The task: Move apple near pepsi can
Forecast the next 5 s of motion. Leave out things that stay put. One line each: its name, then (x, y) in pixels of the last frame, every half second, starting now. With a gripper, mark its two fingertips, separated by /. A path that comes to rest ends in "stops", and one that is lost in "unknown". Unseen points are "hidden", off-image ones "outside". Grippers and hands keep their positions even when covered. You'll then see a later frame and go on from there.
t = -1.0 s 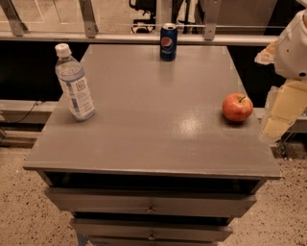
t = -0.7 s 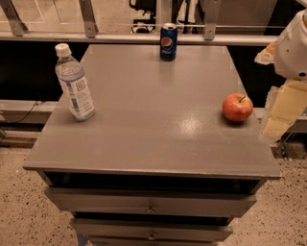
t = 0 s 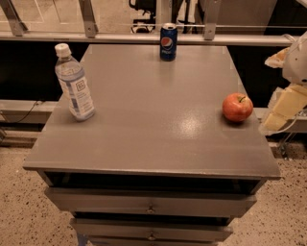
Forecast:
red apple: (237, 107) (237, 107) (237, 107) (237, 107) (237, 105) (240, 92) (247, 70) (242, 60) (222, 42) (205, 39) (194, 49)
robot gripper with yellow fingers: (263, 131)/(267, 62) (260, 124)/(269, 69) (254, 120)/(266, 76) (237, 121)/(247, 82) (226, 121)/(235, 90) (229, 105)/(238, 81) (236, 83)/(244, 59) (230, 73)/(239, 49) (211, 53)/(221, 33) (195, 47)/(205, 31) (185, 55)/(194, 41)

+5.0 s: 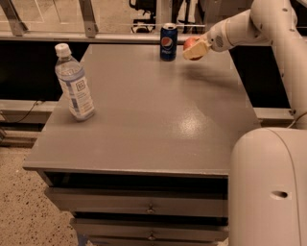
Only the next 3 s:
red apple: (194, 49) (191, 54) (184, 56) stops
robot gripper with yellow fingers: (185, 55)/(194, 41) (181, 60)/(190, 46) (174, 62)/(183, 49) (171, 63)/(182, 49) (172, 64)/(183, 48) (181, 64)/(192, 46) (203, 60)/(213, 41)

